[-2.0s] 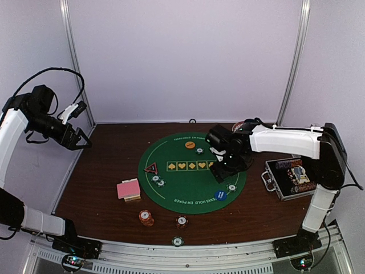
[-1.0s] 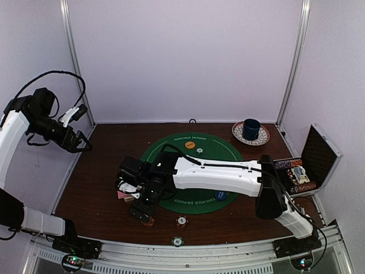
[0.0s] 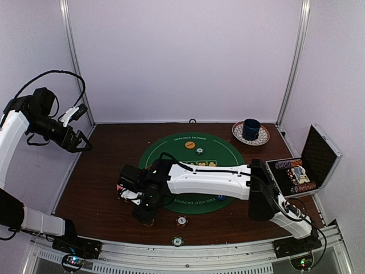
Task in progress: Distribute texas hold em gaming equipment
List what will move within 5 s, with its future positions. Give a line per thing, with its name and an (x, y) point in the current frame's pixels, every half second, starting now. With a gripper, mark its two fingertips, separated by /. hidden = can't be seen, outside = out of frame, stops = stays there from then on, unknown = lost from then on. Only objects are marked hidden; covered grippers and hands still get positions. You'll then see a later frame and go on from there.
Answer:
robot's right gripper: (142, 221)/(150, 208) (142, 218)/(147, 210) (142, 214)/(147, 205) (162, 176)/(169, 170) (190, 151)/(197, 147) (186, 156)/(193, 153) (184, 154)/(193, 150) (180, 150)/(192, 145) (149, 180)/(163, 165) (143, 220)/(154, 201) (141, 223)/(150, 206)

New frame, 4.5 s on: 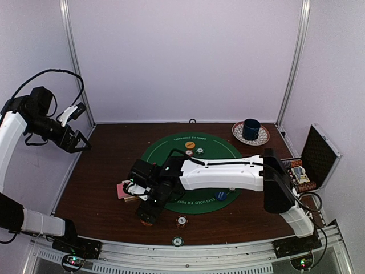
robot's right gripper: (143, 220)/(154, 201) (141, 223)/(150, 206) (143, 223)/(150, 210) (143, 222)/(149, 212) (144, 218)/(148, 210) (155, 186)/(161, 180) (164, 190)/(170, 185) (162, 192)/(171, 184) (155, 188)/(168, 176) (137, 221)/(148, 200) (144, 228)/(152, 208)

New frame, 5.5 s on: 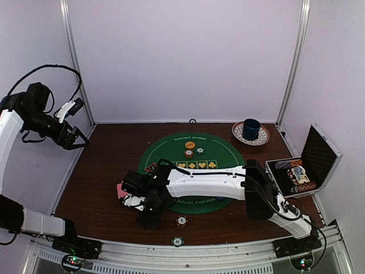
robot's right gripper: (146, 227)/(152, 213) (146, 225)/(151, 214) (146, 224)/(150, 215) (143, 210)/(147, 201) (195, 197)/(202, 191) (203, 202)/(210, 196) (205, 200)/(212, 195) (202, 201)/(214, 192) (177, 217)/(190, 201) (176, 229)/(187, 212) (176, 228)/(184, 215)

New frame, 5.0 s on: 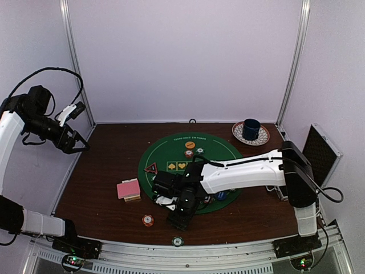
robot's right gripper: (176, 228)/(184, 215) (177, 225)/(182, 217) (178, 223)/(183, 215) (174, 181)/(181, 174) (167, 174)/(174, 169) (166, 175)/(173, 170) (164, 174)/(175, 167) (167, 190)/(182, 176) (170, 220)/(183, 205) (174, 223)/(184, 210) (175, 224)/(184, 213)

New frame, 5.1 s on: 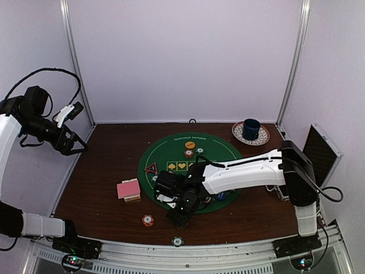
robot's right gripper: (175, 224)/(183, 213) (177, 228)/(186, 216) (178, 228)/(185, 217) (178, 229)/(186, 218) (178, 226)/(184, 218) (179, 226)/(184, 218) (178, 199)/(185, 191) (202, 150)/(210, 147) (208, 150)/(215, 147) (206, 152)/(218, 147) (189, 158)/(204, 149)

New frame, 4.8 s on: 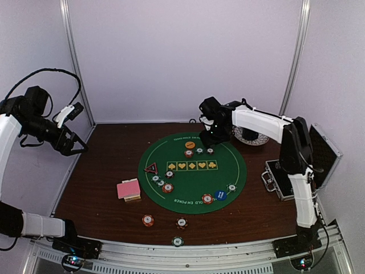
small black chip stack: (182, 223) hidden hidden hidden hidden hidden hidden hidden (234, 175) stops
robot's left gripper: (77, 140)/(87, 149) (77, 141)/(87, 150) (76, 140)/(87, 150) (76, 140)/(87, 150) (76, 140)/(87, 150) (76, 140)/(87, 150) (77, 141)/(87, 150) (77, 142)/(87, 152) (81, 151)/(91, 161) (97, 167)/(105, 181) (112, 172)/(118, 189)
robot's right gripper: (204, 147)/(217, 142) (171, 214)/(184, 196) (174, 228)/(184, 212) (178, 229)/(185, 217) (179, 227)/(184, 219) (182, 218)/(187, 210) (210, 177)/(218, 173) (220, 175)/(228, 172) (230, 175)/(238, 172) (227, 177)/(243, 171) (219, 159)/(240, 155)

